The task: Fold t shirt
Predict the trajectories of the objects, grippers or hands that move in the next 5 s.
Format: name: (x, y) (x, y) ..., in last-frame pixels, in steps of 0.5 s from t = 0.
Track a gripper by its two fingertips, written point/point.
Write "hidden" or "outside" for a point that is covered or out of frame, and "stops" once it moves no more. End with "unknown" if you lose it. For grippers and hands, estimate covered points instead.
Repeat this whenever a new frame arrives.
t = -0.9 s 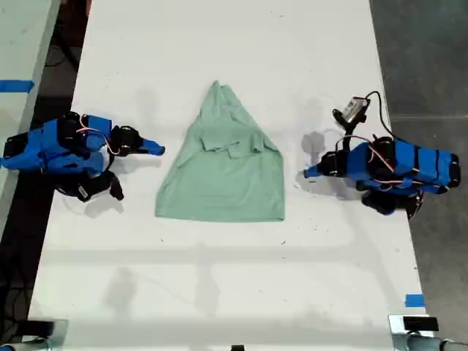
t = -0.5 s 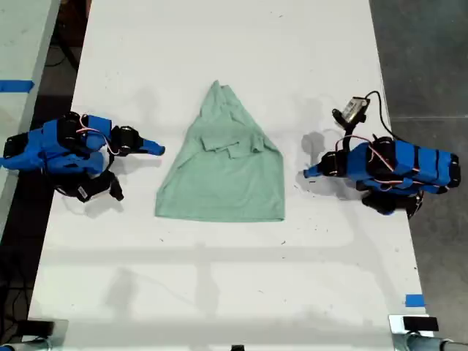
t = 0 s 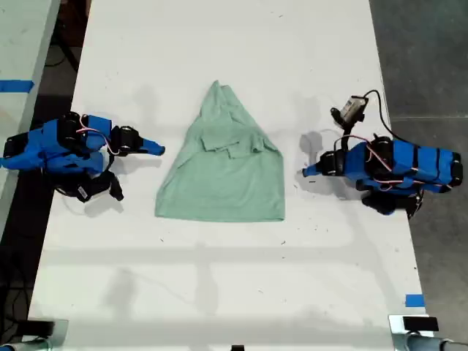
robot's right gripper: (306, 173)/(307, 173) (280, 177)/(291, 177) (287, 185)/(298, 185) (288, 179)/(290, 179) (241, 183)/(242, 183) (242, 181)/(251, 178) (301, 175)/(302, 175) (306, 175)/(307, 175) stops

